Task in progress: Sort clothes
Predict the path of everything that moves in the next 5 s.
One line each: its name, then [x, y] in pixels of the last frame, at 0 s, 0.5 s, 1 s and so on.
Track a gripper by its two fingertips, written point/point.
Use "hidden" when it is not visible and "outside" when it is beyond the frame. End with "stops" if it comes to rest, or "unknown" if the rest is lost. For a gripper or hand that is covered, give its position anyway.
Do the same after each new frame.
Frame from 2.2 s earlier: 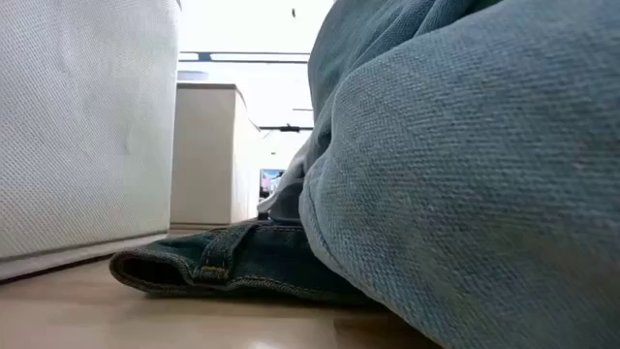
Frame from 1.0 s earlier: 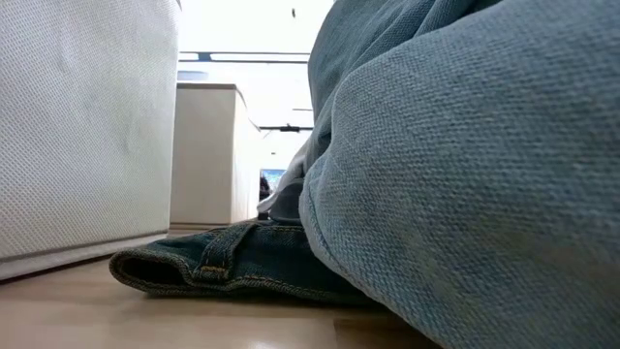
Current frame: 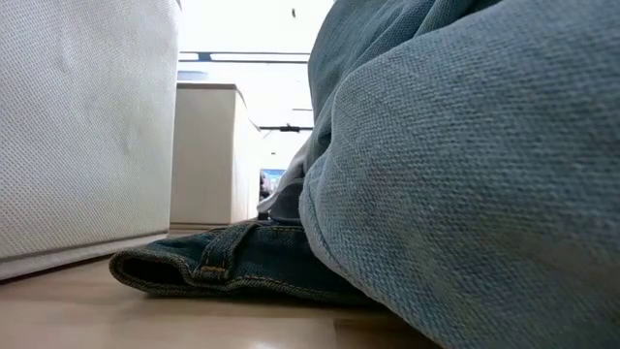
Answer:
light blue jeans: [470, 165] [470, 165] [470, 165] [470, 165] [470, 165] [454, 172] [444, 176] stops

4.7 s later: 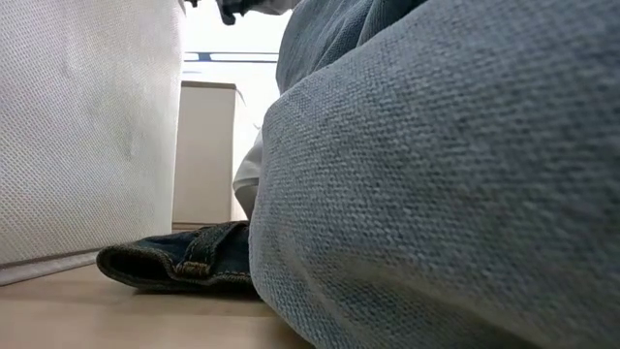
gray underwear with black waistband: [283, 5] hidden hidden hidden hidden hidden hidden hidden hidden [228, 50] [231, 78]

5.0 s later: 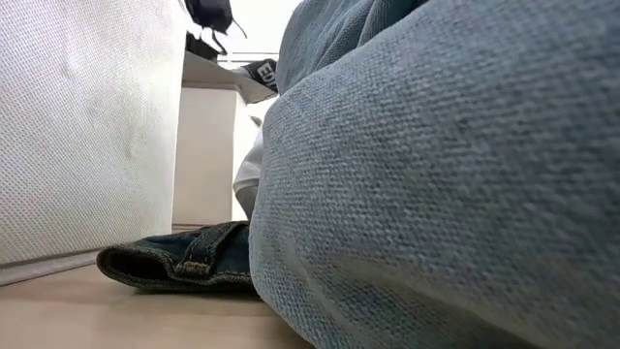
gray underwear with black waistband: [231, 78] [215, 85] hidden hidden hidden hidden hidden hidden hidden hidden hidden
black gripper: [179, 82]/[184, 82] [167, 102]/[172, 102] [179, 126]/[192, 126] [189, 141]/[208, 141] [192, 109]/[207, 109] [203, 131]/[215, 131] [231, 47]/[233, 45] [202, 20]/[206, 19] [196, 15]/[200, 14] outside outside

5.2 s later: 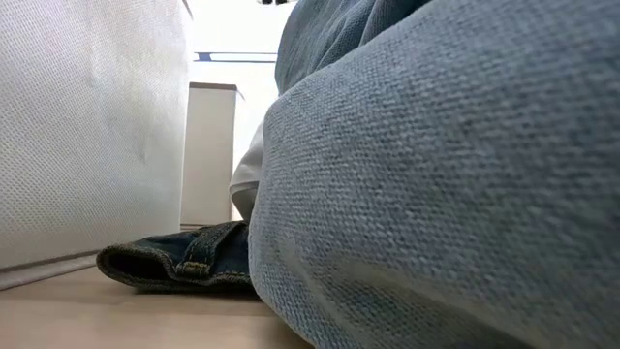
bright blue garment: hidden hidden hidden [245, 45] [210, 43] [211, 70] hidden hidden hidden hidden hidden
black gripper: outside [344, 39]/[344, 34] [344, 34]/[344, 29] outside outside [177, 68]/[183, 68] [183, 80]/[191, 80] [189, 92]/[199, 92] [191, 120]/[204, 120] [191, 116]/[204, 116] [190, 104]/[202, 104]

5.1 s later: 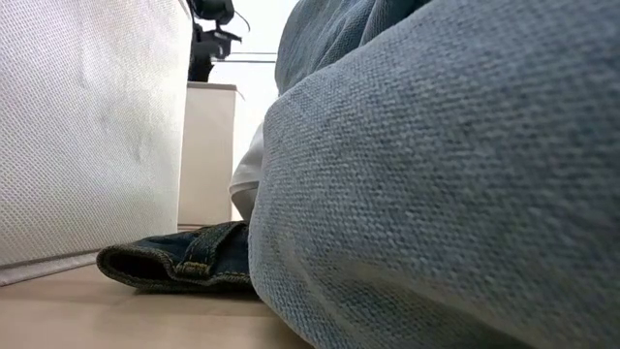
black gripper: [190, 102]/[201, 102] [194, 124]/[204, 124] [198, 104]/[207, 104] [215, 65]/[221, 61] [233, 25]/[237, 16] [232, 21]/[236, 13] [231, 18]/[235, 9] [231, 15]/[234, 7] [241, 17]/[244, 8] [265, 26]/[268, 18] [282, 53]/[285, 46]

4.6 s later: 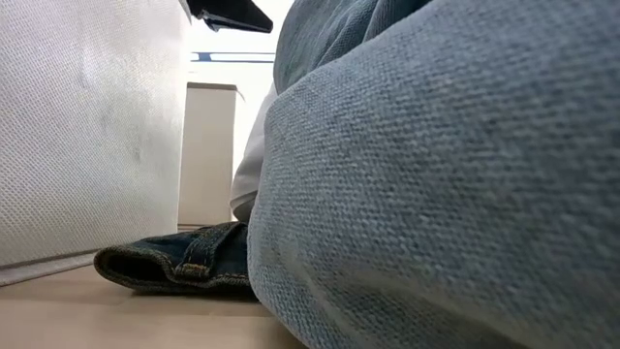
pink garment: hidden hidden hidden hidden hidden hidden hidden hidden [236, 40] [205, 46] [203, 60]
black gripper: [270, 33]/[273, 24] [285, 58]/[288, 51] [288, 41]/[291, 35] outside outside outside outside outside outside outside outside

